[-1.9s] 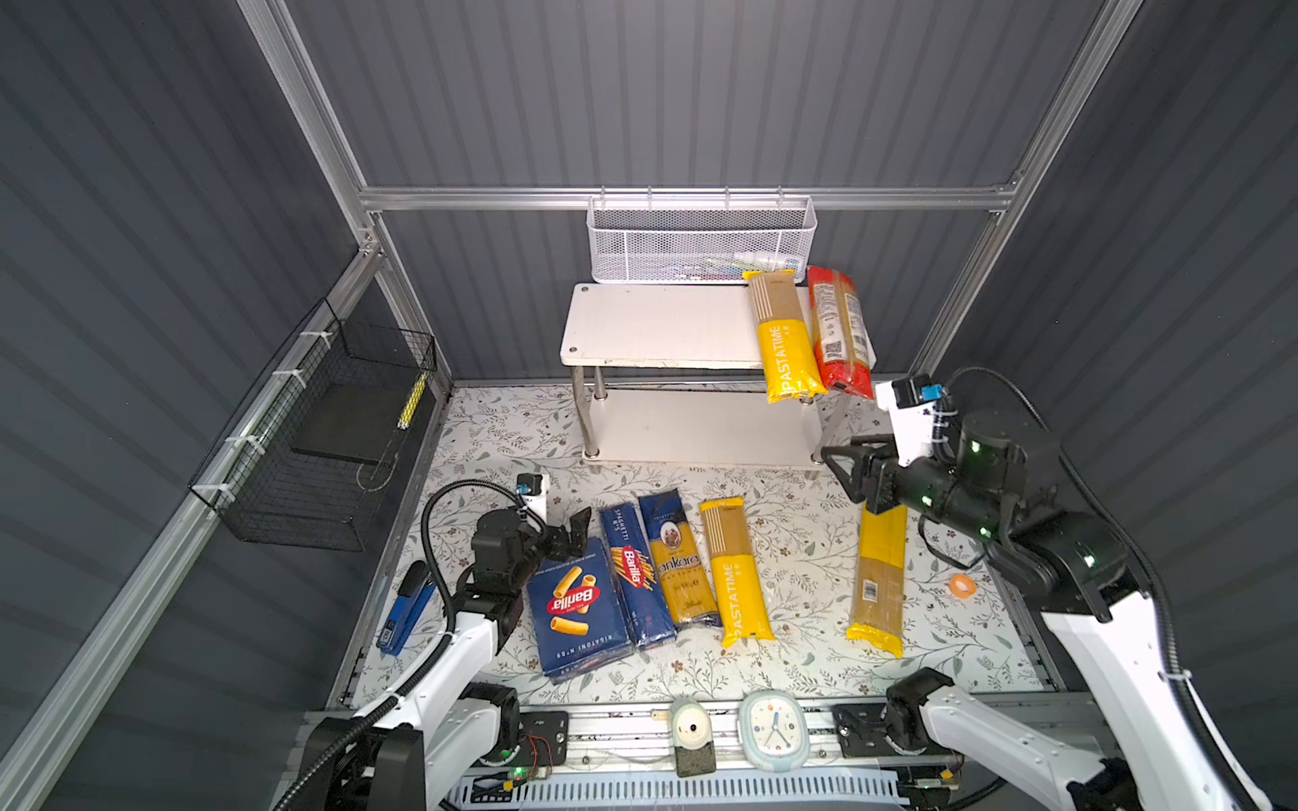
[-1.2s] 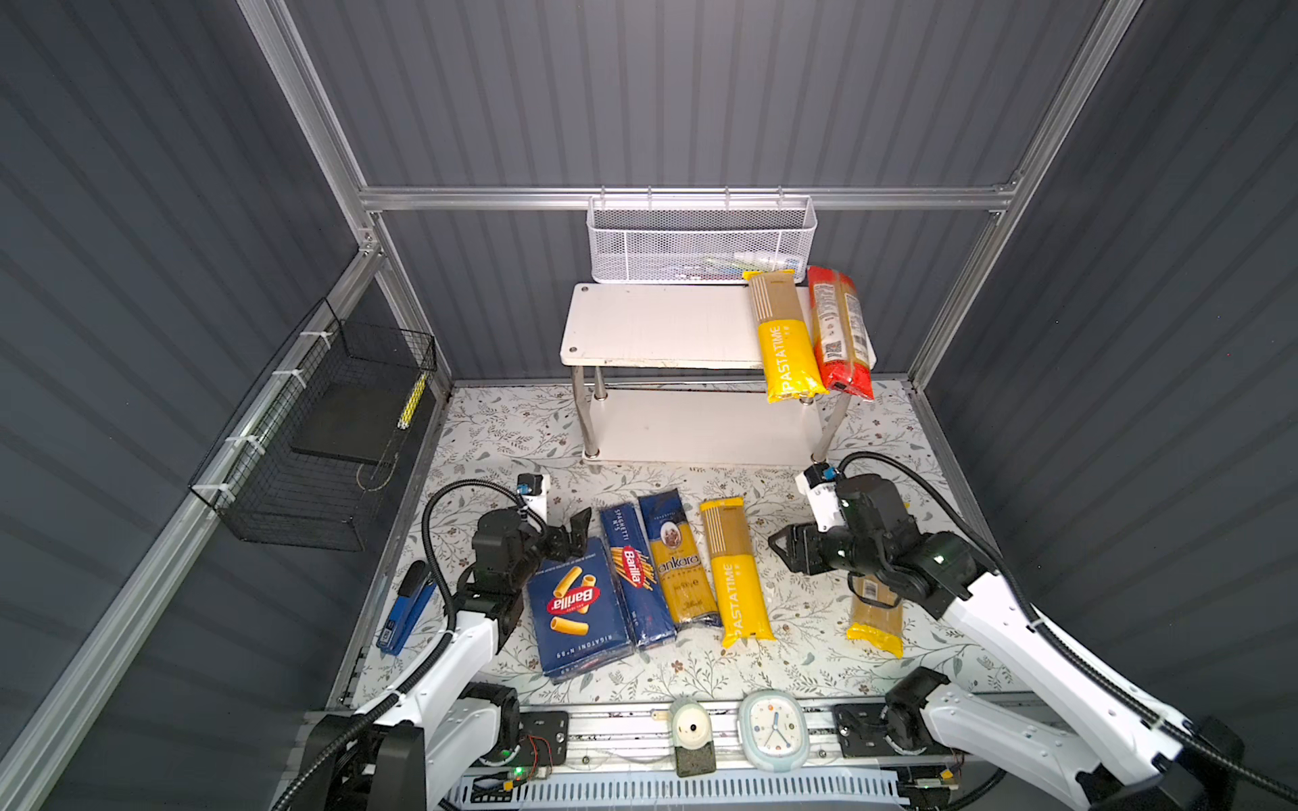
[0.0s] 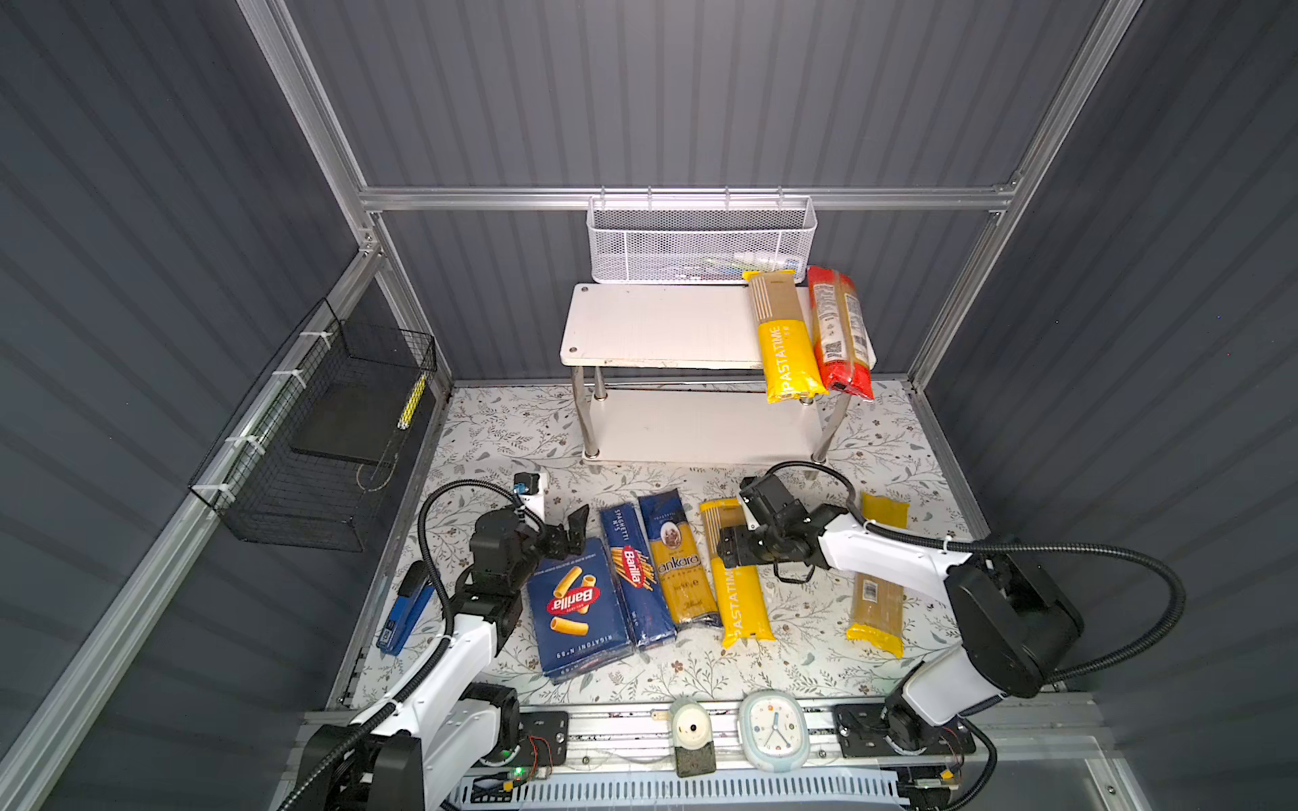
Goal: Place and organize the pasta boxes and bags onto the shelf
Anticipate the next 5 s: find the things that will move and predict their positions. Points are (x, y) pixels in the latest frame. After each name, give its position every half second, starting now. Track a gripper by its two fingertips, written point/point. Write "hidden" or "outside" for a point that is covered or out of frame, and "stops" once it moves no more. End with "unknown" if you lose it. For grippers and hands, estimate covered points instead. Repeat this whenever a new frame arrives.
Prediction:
right gripper: (718, 537)/(726, 566) (709, 539)/(717, 569) (712, 542)/(719, 572) (724, 551)/(731, 580) (726, 568)/(737, 598) (724, 569)/(735, 601) (726, 566)/(735, 598) (729, 565)/(737, 596) (736, 565)/(742, 596) (743, 572)/(752, 603) (744, 577)/(755, 607)

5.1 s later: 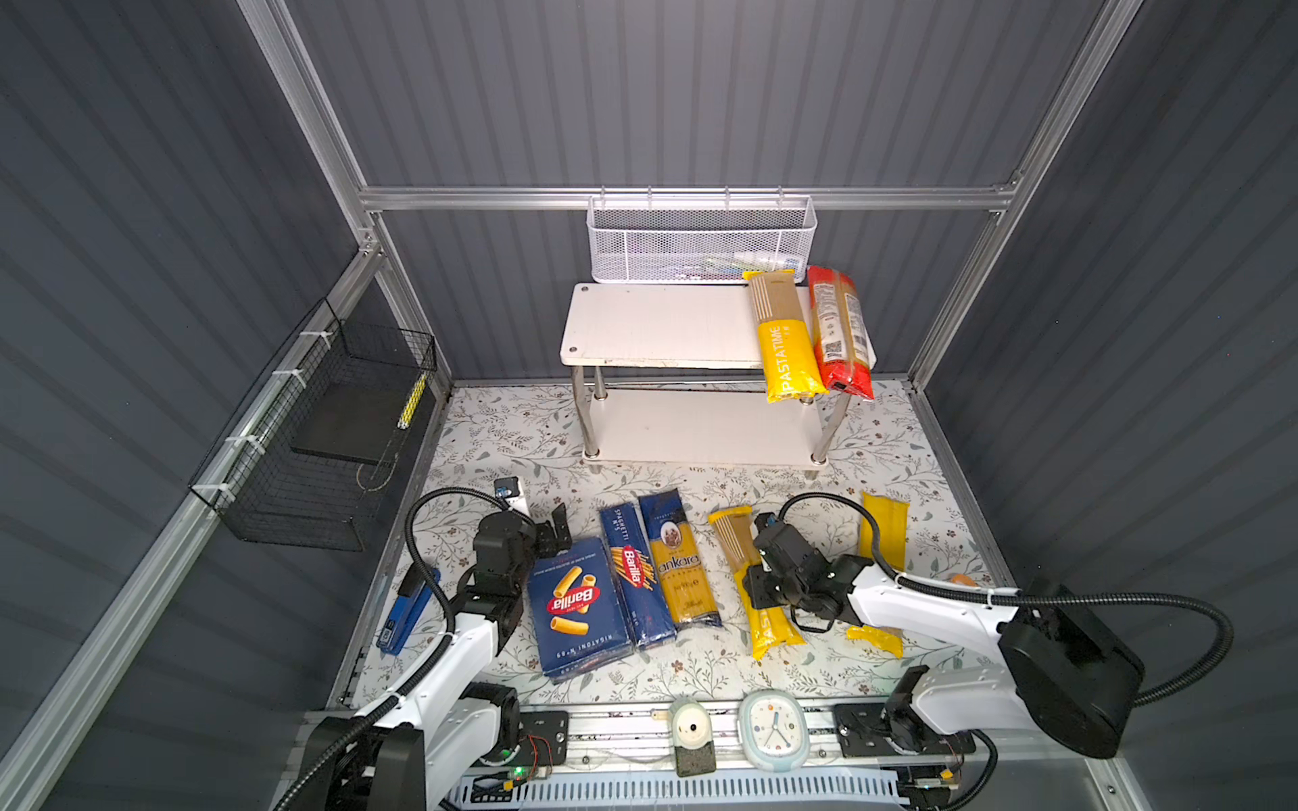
yellow spaghetti bag: (755, 580) (750, 568) (729, 538) (710, 501) (701, 454) (698, 404) (718, 344) (722, 323) (732, 318) stops
right gripper: (744, 578)/(755, 608) (740, 568)/(752, 598) (719, 540)/(740, 573) (700, 504)/(727, 541) (692, 459)/(721, 501) (689, 411)/(717, 455) (706, 349)/(725, 390) (712, 325)/(725, 363) (720, 320)/(730, 356) stops

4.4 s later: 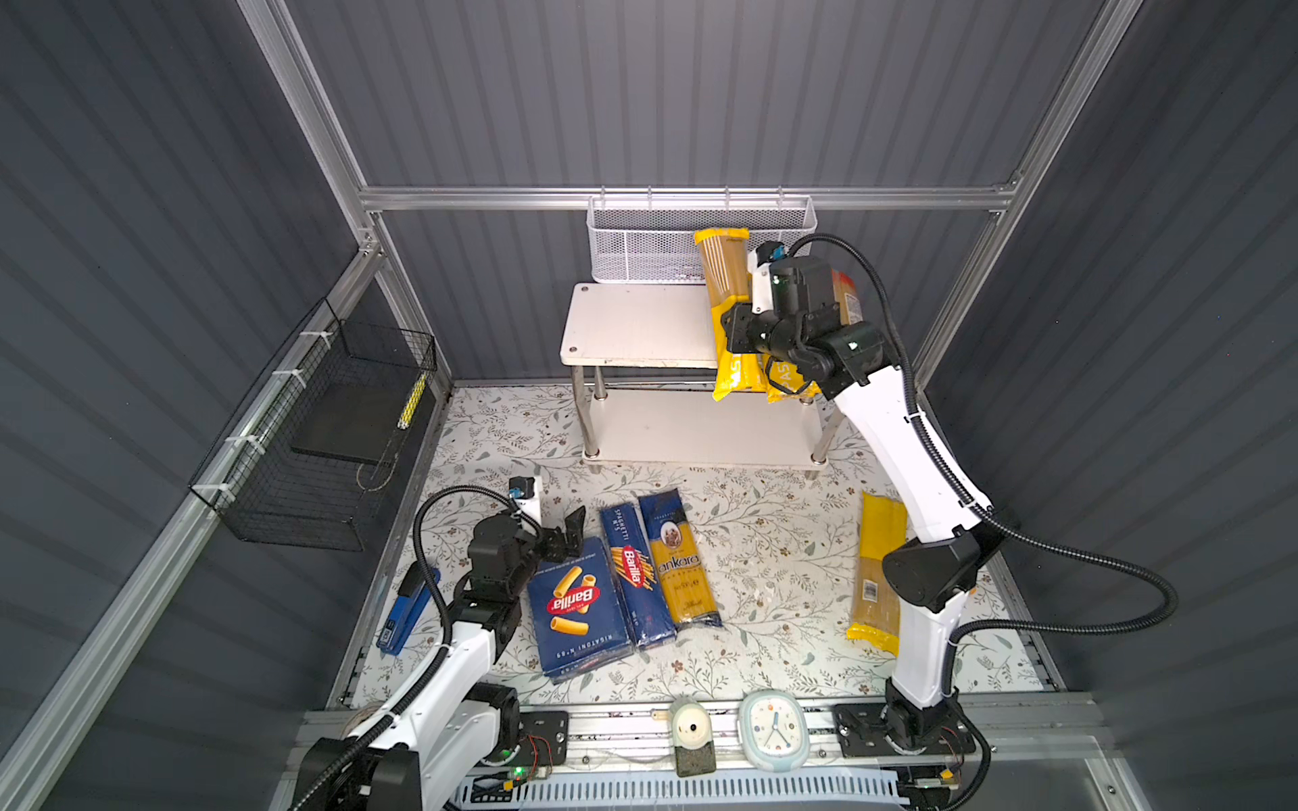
left gripper: (584, 507)/(580, 551) (583, 507)/(579, 551) (581, 507)/(578, 551) (580, 507)/(578, 551) (580, 507)/(578, 551) (580, 507)/(578, 551) (584, 508)/(580, 551) (596, 505)/(588, 549) stops
right gripper: (722, 316)/(730, 353) (720, 313)/(728, 349) (719, 310)/(725, 345) (717, 307)/(724, 343) (714, 305)/(724, 343) (727, 298)/(744, 346) (749, 390)/(775, 437) (756, 495)/(787, 537) (726, 537)/(746, 574) (700, 547)/(714, 578) (679, 552)/(693, 583)

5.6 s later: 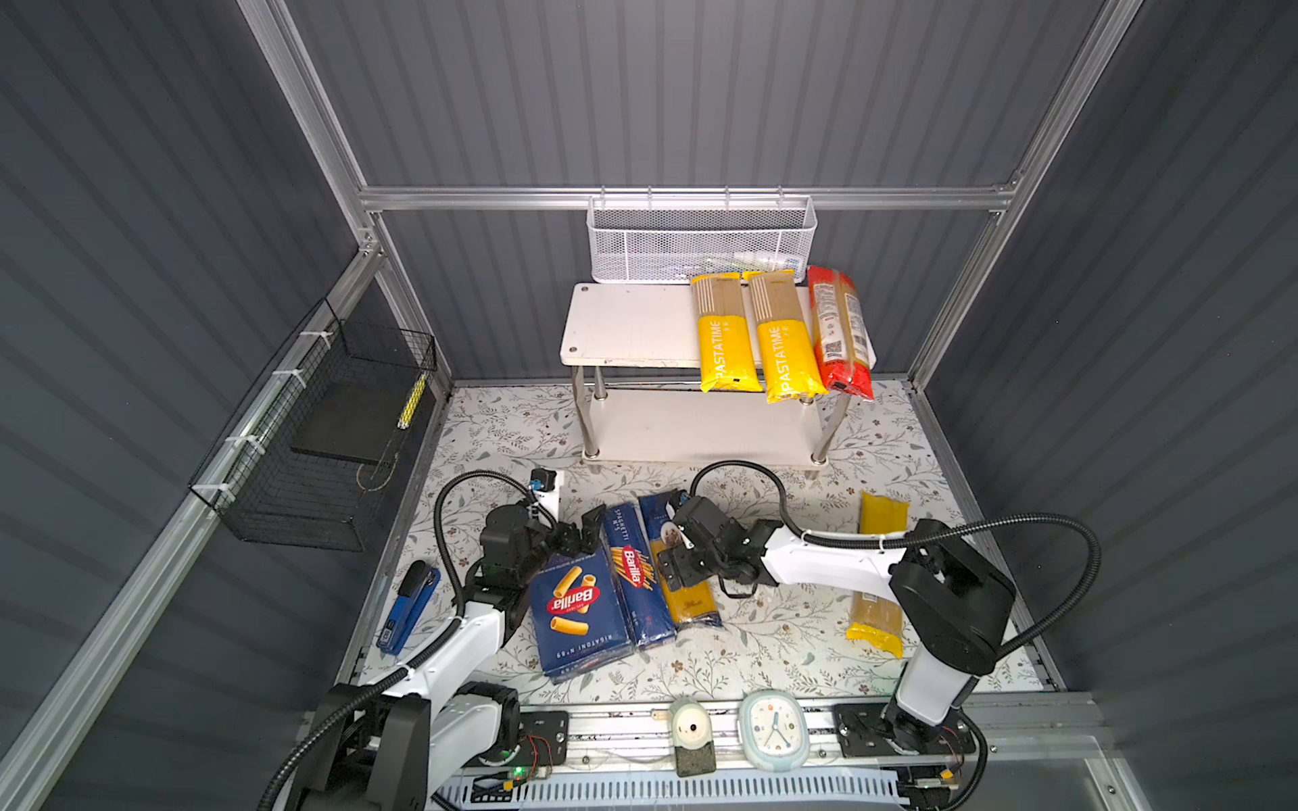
right gripper: (657, 558)/(671, 588) (655, 562)/(670, 593) (659, 565)/(673, 596) (675, 565)/(689, 596) (681, 567)/(697, 597) (675, 564)/(691, 595) (676, 561)/(691, 591) (679, 561)/(694, 589) (685, 564)/(700, 592) stops

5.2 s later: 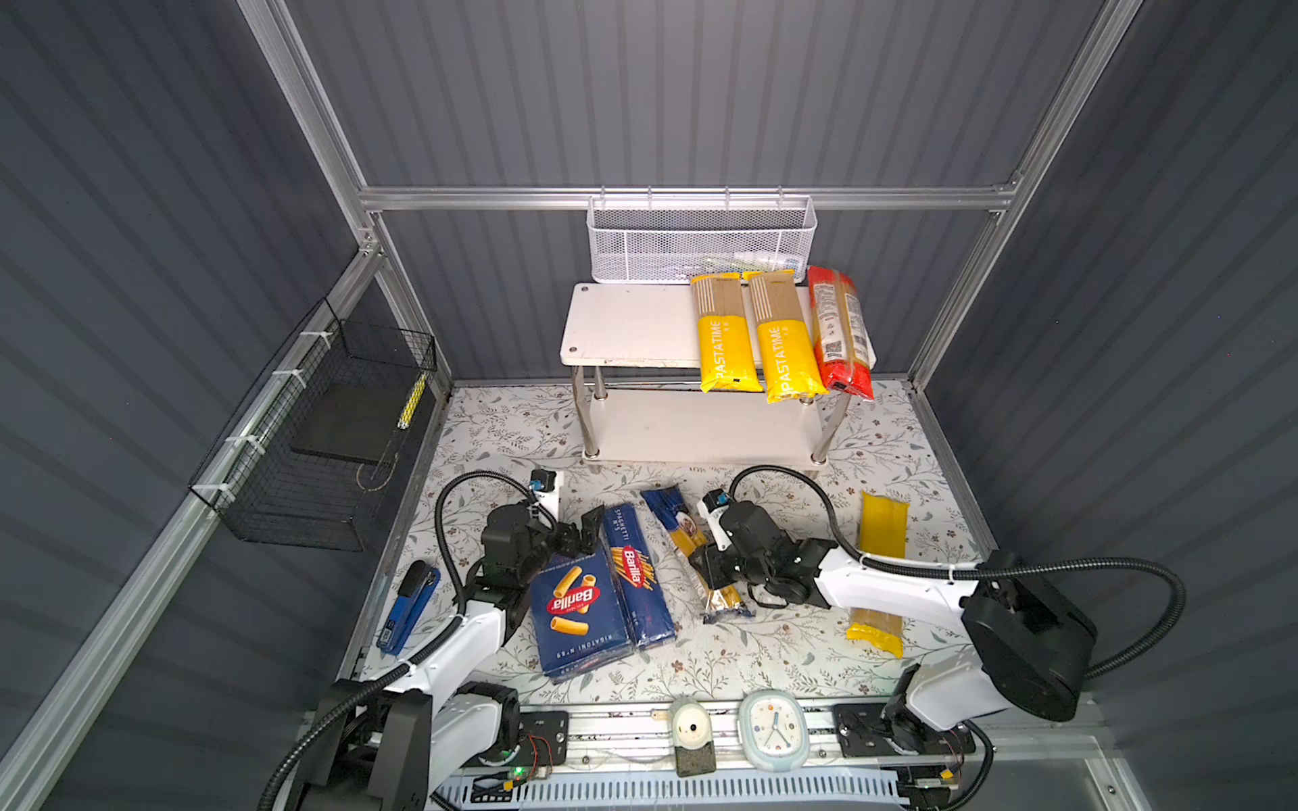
blue and gold spaghetti bag: (696, 554) (691, 521) (678, 479) (659, 433) (647, 384) (654, 332) (664, 317) (671, 310) (670, 309) (666, 322) (663, 333)
right gripper: (689, 558)/(712, 588) (686, 528)/(714, 565) (674, 490)/(707, 534) (656, 448)/(691, 496) (644, 399)/(673, 448) (648, 345)/(665, 391) (656, 329)/(668, 372) (661, 322)/(671, 364) (660, 318)/(670, 361) (659, 308)/(671, 351) (692, 341)/(704, 384)

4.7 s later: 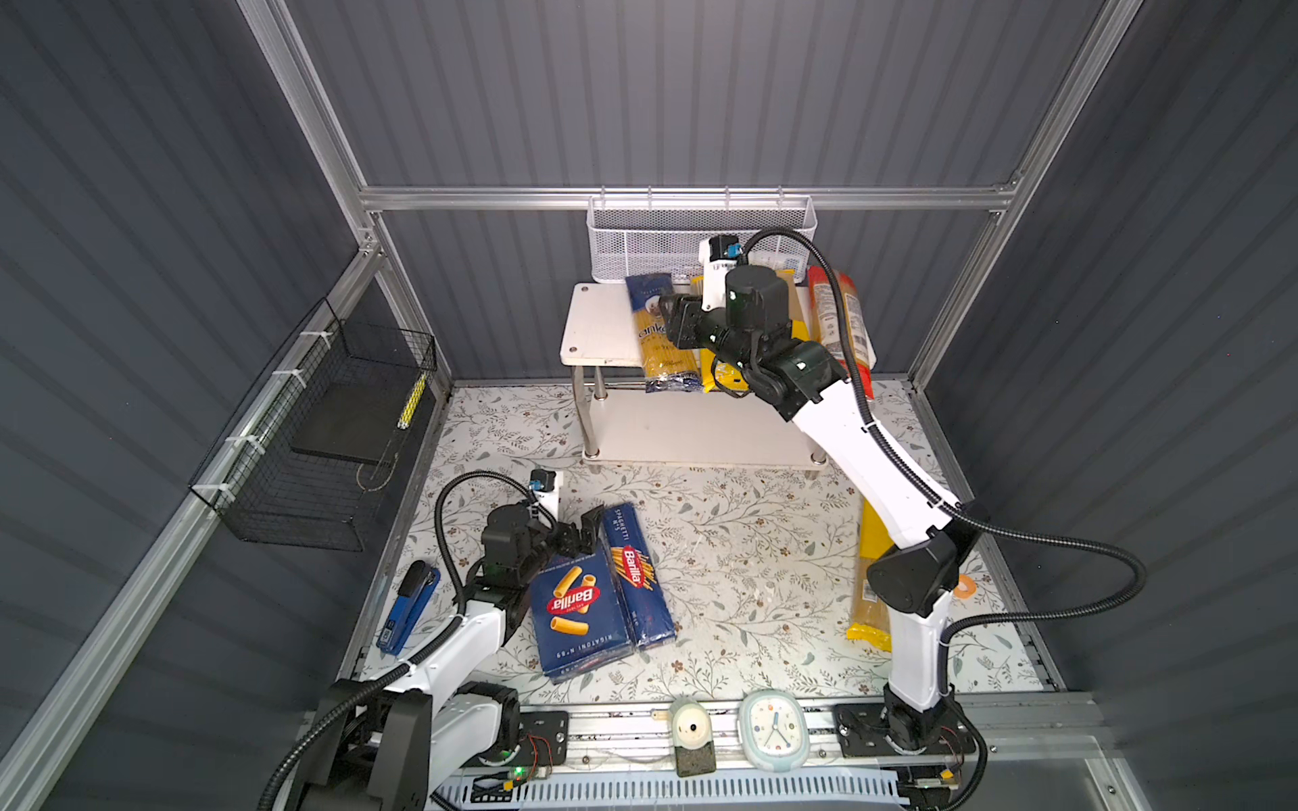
yellow spaghetti bag with barcode: (878, 576) (878, 576) (878, 576) (878, 576) (878, 576) (878, 576) (868, 575) (844, 573) (819, 572) (811, 573) (789, 571)
right gripper: (659, 300)/(673, 345) (721, 376)/(731, 419) (782, 453)/(789, 493) (835, 501)/(833, 536) (873, 506)/(855, 532) (878, 508)/(856, 532) (866, 508)/(843, 532) (840, 507)/(817, 529) (813, 505)/(791, 525) (803, 511)/(788, 537) (774, 515)/(765, 546)

